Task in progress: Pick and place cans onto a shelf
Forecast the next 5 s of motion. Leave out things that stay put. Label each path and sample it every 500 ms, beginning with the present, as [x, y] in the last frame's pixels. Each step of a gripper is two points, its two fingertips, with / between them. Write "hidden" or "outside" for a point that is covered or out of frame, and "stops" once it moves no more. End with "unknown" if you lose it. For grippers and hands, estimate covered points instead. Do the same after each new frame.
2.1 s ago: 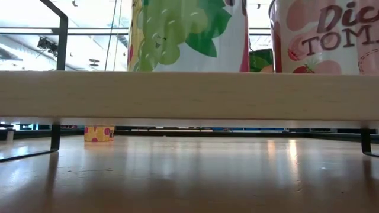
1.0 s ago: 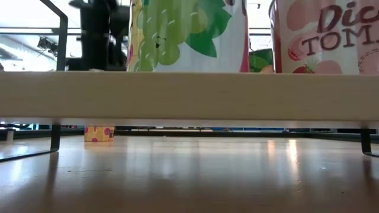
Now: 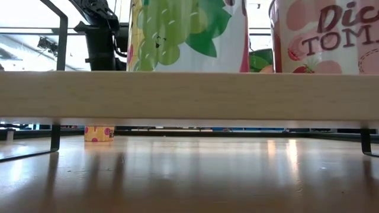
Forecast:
small yellow can: [99, 130] [91, 126] [89, 125] [91, 125] hidden [119, 58] [107, 81] [97, 87] hidden hidden [98, 89]
robot's left gripper: [99, 116]/[121, 117] [91, 129]/[114, 130] [86, 125]/[105, 128] [83, 124]/[93, 125] [111, 62]/[113, 49] [120, 57]/[117, 38] [101, 82]/[97, 60] [90, 90]/[84, 66] [92, 101]/[83, 64] [90, 100]/[80, 64] [102, 89]/[89, 53]

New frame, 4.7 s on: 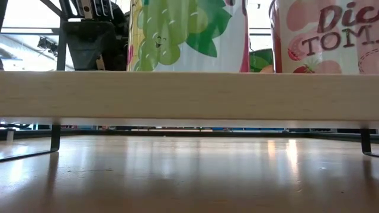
small yellow can: hidden [98, 89] [85, 85] [82, 84] [78, 83] [76, 82] [76, 83] stops
robot's left gripper: [92, 101]/[82, 65] [103, 96]/[89, 63] [88, 100]/[69, 67] [96, 97]/[80, 69] [100, 57]/[91, 39] [95, 66]/[95, 65] [89, 78]/[89, 78] [95, 83]/[95, 82] outside outside outside

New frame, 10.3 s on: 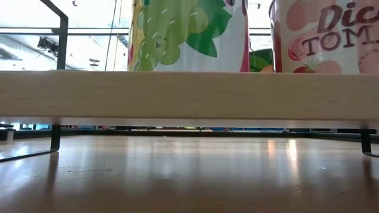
teal and pink salmon can: hidden hidden hidden hidden [27, 25] [17, 27] [7, 28] [22, 31] [38, 37] [31, 44] [25, 49]
robot's left gripper: outside outside outside outside [55, 6]/outside [40, 24]/outside [11, 27]/outside outside [64, 42]/[4, 61] [47, 21]/outside outside

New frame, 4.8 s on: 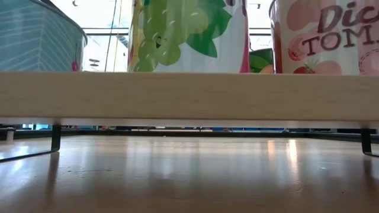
small yellow can: hidden hidden hidden hidden [77, 85] [77, 85] [77, 85] [89, 88] [92, 88] stops
teal and pink salmon can: [25, 49] [25, 49] [22, 52] [19, 55] [17, 58] [22, 56] hidden [5, 14] hidden hidden hidden
wooden shelf with black metal frame: [198, 98] [198, 98] [198, 98] [198, 98] [198, 98] [198, 98] [198, 98] [205, 102] stops
robot's left gripper: outside outside [75, 12]/outside outside [22, 26]/outside [6, 17]/[1, 14] outside outside outside outside outside

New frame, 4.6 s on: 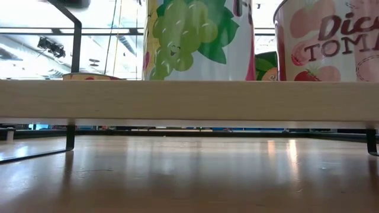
teal and pink salmon can: hidden hidden hidden [41, 32] [30, 33] [16, 43] [7, 49] [7, 49] [15, 54] [32, 66] [39, 67]

